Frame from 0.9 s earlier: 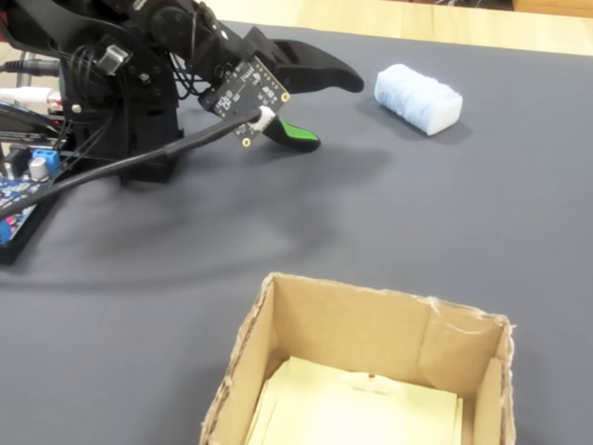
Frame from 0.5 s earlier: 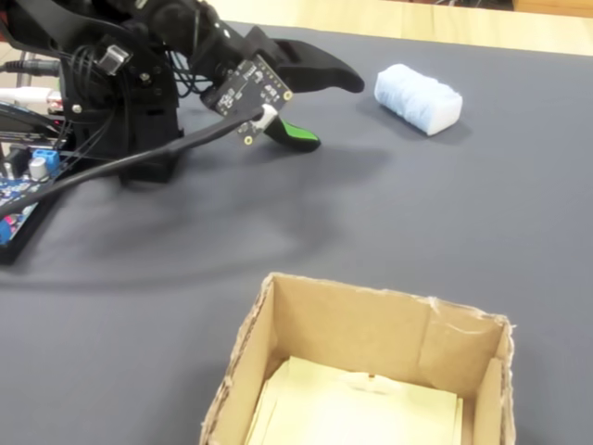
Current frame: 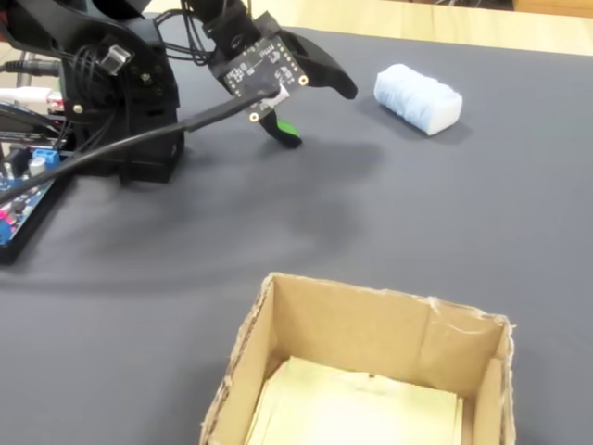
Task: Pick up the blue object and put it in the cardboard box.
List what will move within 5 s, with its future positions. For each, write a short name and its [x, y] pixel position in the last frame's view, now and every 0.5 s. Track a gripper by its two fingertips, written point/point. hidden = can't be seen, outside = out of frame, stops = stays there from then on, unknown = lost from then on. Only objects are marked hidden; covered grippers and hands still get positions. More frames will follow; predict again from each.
light blue yarn-wrapped foam block: [418, 99] [418, 99] [418, 99] [413, 102] [406, 107] [397, 116] [388, 124] [377, 177] [364, 258] hidden [404, 396]
gripper: [346, 103]/[309, 133] [390, 72]/[349, 102] [433, 54]/[394, 86] [424, 78]/[394, 105] [409, 96]/[392, 111] [442, 76]/[422, 98] [436, 80]/[416, 105] [418, 109]/[403, 133] [402, 276]/[393, 283] [382, 303]/[371, 311] [427, 198]/[404, 229]

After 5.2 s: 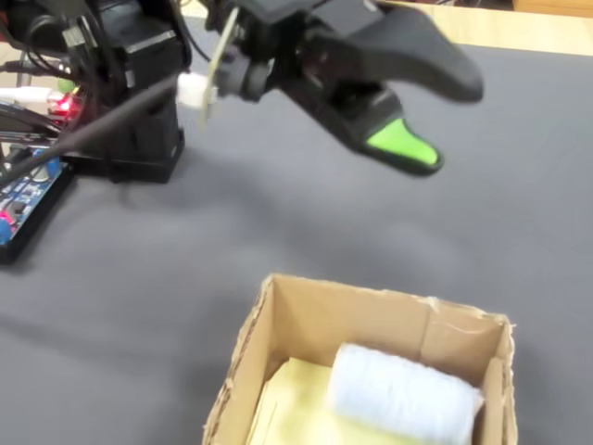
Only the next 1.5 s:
light blue yarn-wrapped foam block: [404, 396] [396, 421] stops
gripper: [480, 113]/[446, 162] [458, 35]/[428, 88] [383, 123]/[351, 158] [357, 155]/[321, 180]

